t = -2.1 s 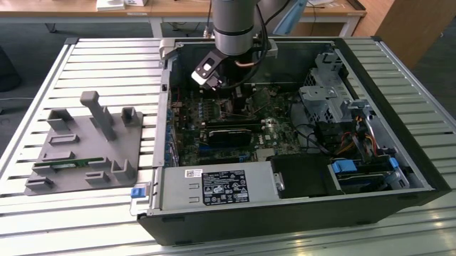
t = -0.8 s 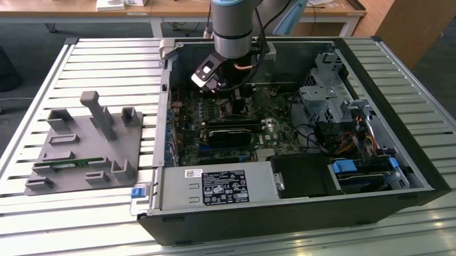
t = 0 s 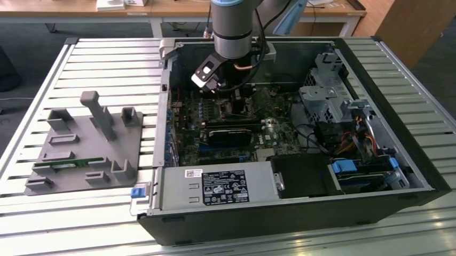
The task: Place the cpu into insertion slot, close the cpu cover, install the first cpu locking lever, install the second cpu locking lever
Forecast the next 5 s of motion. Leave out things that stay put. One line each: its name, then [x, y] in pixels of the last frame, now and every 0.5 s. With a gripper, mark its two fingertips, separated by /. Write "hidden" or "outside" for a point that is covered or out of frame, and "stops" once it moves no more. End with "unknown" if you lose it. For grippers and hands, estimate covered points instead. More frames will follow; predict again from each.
gripper: [236, 119]/[233, 108] [236, 120]/[233, 106] [236, 120]/[233, 106] [236, 119]/[233, 105] [236, 116]/[234, 105] [235, 113]/[234, 107] [235, 110]/[235, 109] [235, 109]/[235, 109] stops

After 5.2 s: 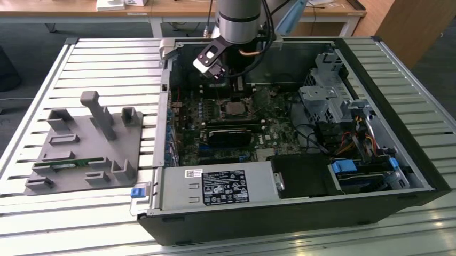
gripper: [235, 105]/[235, 105] [235, 105]/[235, 105] [235, 105]/[235, 105] [235, 104]/[235, 103] [235, 102]/[235, 102] [235, 99]/[235, 99] [236, 97]/[236, 97] [236, 95]/[236, 95] [236, 93]/[236, 93] [236, 91]/[236, 91] [236, 89]/[236, 88]

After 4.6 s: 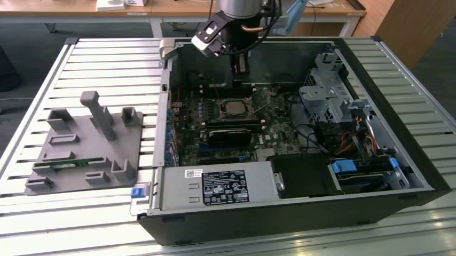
gripper: [236, 91]/[236, 90] [237, 88]/[236, 88] [237, 84]/[237, 84] [237, 81]/[237, 81] [237, 77]/[237, 77] [238, 74]/[238, 74] [238, 70]/[238, 70] [238, 67]/[238, 67] [238, 66]/[238, 66] [241, 66]/[241, 66] [245, 66]/[245, 66]

